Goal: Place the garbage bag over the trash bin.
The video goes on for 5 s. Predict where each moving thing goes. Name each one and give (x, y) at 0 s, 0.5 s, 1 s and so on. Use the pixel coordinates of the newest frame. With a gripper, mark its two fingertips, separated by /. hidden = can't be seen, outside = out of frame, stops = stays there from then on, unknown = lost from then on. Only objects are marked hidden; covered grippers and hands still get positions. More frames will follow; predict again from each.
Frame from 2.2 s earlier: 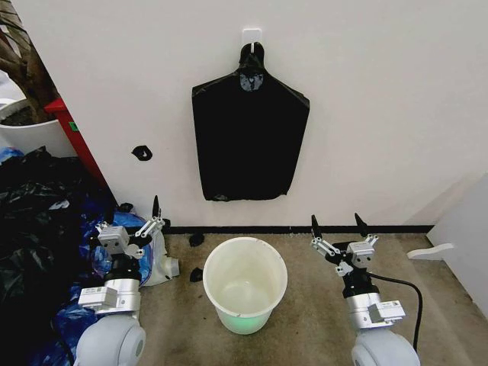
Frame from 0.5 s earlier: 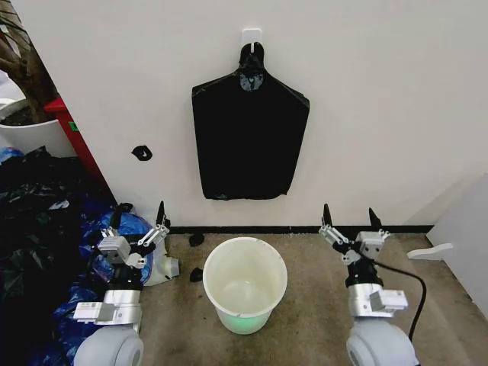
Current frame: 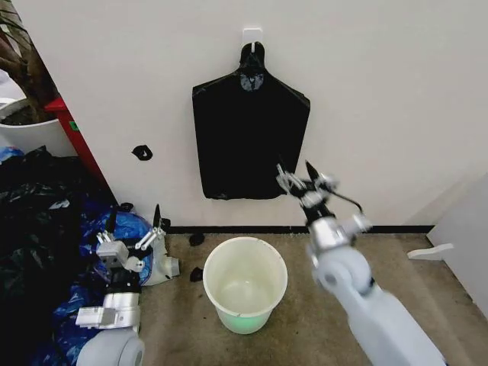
black garbage bag: (249, 133) (249, 133) (249, 133) (249, 133) (251, 138) (254, 145) (255, 164) (248, 160) (244, 146) (246, 141) (248, 141)
robot's left gripper: (116, 210)/(156, 208) (112, 206)/(150, 201) (109, 206)/(147, 200) (111, 206)/(148, 201) (111, 207)/(148, 202) (106, 208)/(144, 202) (109, 208)/(147, 203) (105, 208)/(142, 202) (108, 208)/(145, 202) stops
robot's right gripper: (304, 161)/(279, 157) (273, 98)/(250, 89) (257, 83)/(236, 76) (257, 70)/(249, 67) (255, 79)/(254, 79) (244, 182)/(244, 182) (241, 240)/(241, 240) (248, 229)/(242, 236) (287, 188)/(263, 201) (279, 166)/(254, 187) (264, 157)/(242, 178)

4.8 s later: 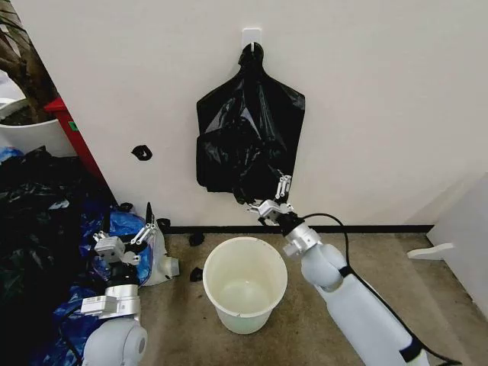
black garbage bag: (246, 141) (252, 141) (262, 139) (261, 143) (256, 143) (251, 142) (247, 141) stops
robot's left gripper: (109, 211)/(146, 205) (109, 211)/(147, 205) (109, 207)/(147, 201) (118, 188)/(154, 185) (178, 160)/(208, 191) (201, 142)/(221, 177) (221, 150)/(235, 179) (236, 152)/(244, 172) (228, 157)/(230, 161) (227, 159)/(227, 159) (226, 155)/(226, 155)
robot's right gripper: (265, 165)/(243, 186) (280, 154)/(260, 170) (289, 165)/(281, 170) (290, 154)/(290, 154) (265, 145)/(265, 145) (252, 149)/(252, 149) (263, 145)/(252, 150) (275, 146)/(244, 157) (279, 149)/(243, 162) (278, 155)/(247, 170) (281, 161)/(269, 167)

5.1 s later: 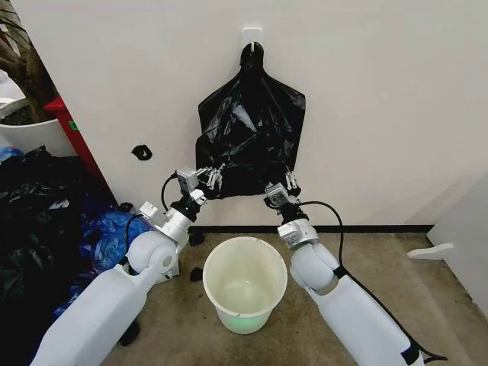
black garbage bag: (246, 142) (247, 142) (246, 142) (245, 142) (248, 144) (260, 157) (261, 179) (248, 205) (241, 233) (248, 237) (250, 245)
robot's left gripper: (226, 155)/(226, 155) (227, 157)/(227, 157) (227, 157)/(227, 157) (226, 155)/(226, 155) (226, 152)/(226, 152) (225, 166)/(225, 166) (203, 176)/(203, 176) (198, 168)/(198, 169) (212, 184)/(212, 185) (215, 199)/(215, 199) (214, 234)/(214, 234)
robot's right gripper: (278, 162)/(267, 169) (279, 151)/(256, 172) (272, 155)/(261, 169) (277, 158)/(276, 159) (274, 148)/(273, 148) (298, 156)/(298, 156) (302, 182)/(302, 182) (293, 182)/(293, 182) (288, 197)/(288, 197) (299, 209)/(299, 209) (293, 250)/(292, 250)

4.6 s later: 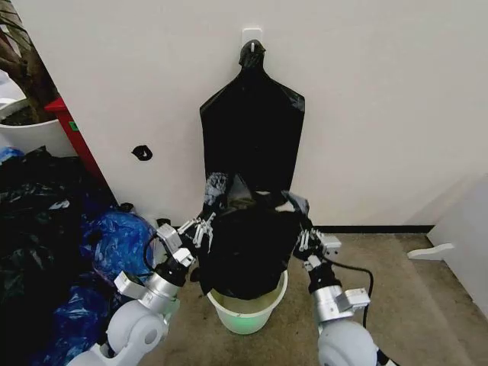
black garbage bag: (249, 238) (250, 247) (252, 256) (251, 264) (246, 268) (246, 284) (244, 299) (244, 293) (236, 297) stops
robot's left gripper: (217, 206)/(217, 206) (216, 243)/(216, 243) (233, 251)/(233, 251) (211, 256)/(211, 256) (206, 279)/(206, 279) (197, 291)/(197, 291) (195, 306)/(195, 306) (197, 297)/(197, 297) (188, 294)/(201, 294) (166, 300)/(199, 297) (149, 298)/(187, 293)
robot's right gripper: (299, 220)/(299, 220) (293, 253)/(293, 253) (307, 246)/(306, 246) (297, 270)/(297, 270) (289, 289)/(288, 289) (288, 316)/(288, 316) (287, 329)/(287, 329) (293, 310)/(293, 311) (299, 313)/(282, 318) (319, 318)/(283, 328) (330, 318)/(292, 326)

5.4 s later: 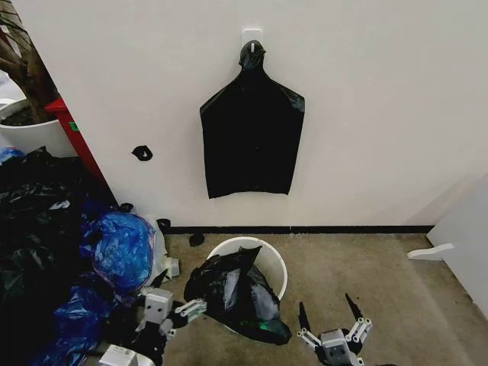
black garbage bag: (236, 294) (237, 295) (236, 295) (234, 295) (232, 297) (230, 296) (227, 294) (222, 288) (219, 285) (217, 283) (215, 280)
robot's left gripper: (173, 269)/(209, 279) (208, 287)/(233, 318) (202, 280)/(220, 295) (191, 274)/(194, 275) (185, 275)/(185, 275) (185, 276)/(185, 276) (159, 276)/(174, 275) (138, 250)/(171, 252) (127, 262)/(158, 257) (139, 246)/(162, 238) (141, 246)/(166, 239)
robot's right gripper: (341, 291)/(302, 302) (336, 275)/(296, 285) (333, 277)/(294, 287) (331, 278)/(293, 288) (330, 280)/(292, 289) (328, 282)/(291, 292) (318, 284)/(283, 290) (301, 243)/(274, 244) (281, 244)/(257, 251) (279, 248)/(262, 254) (280, 255)/(275, 256)

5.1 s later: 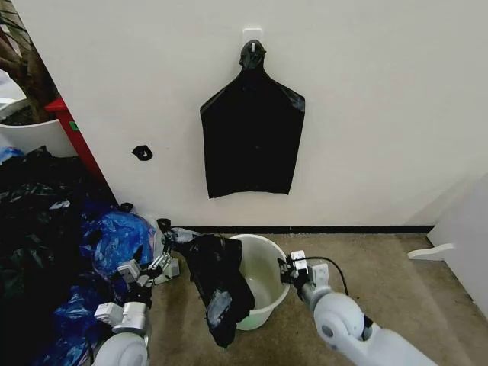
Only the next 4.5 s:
black garbage bag: (215, 280) (221, 288) (239, 277) (242, 278) (249, 278) (255, 273) (255, 273) (255, 273) (259, 271) (265, 269)
white trash bin: (248, 281) (255, 291) (273, 281) (274, 281) (280, 281) (286, 280) stops
robot's left gripper: (142, 247)/(166, 239) (157, 240)/(181, 235) (169, 235)/(194, 238) (190, 239)/(207, 257) (183, 238)/(197, 262) (182, 235)/(197, 258) (172, 224)/(193, 238) (166, 219)/(193, 225) (174, 228)/(201, 233) (210, 250)/(234, 255)
robot's right gripper: (280, 258)/(278, 259) (291, 282)/(290, 281) (307, 274)/(306, 273) (307, 274)/(306, 274) (314, 279)/(312, 278) (330, 282)/(324, 277) (299, 246)/(272, 246) (279, 242)/(249, 245) (284, 247)/(271, 248) (306, 249)/(306, 249)

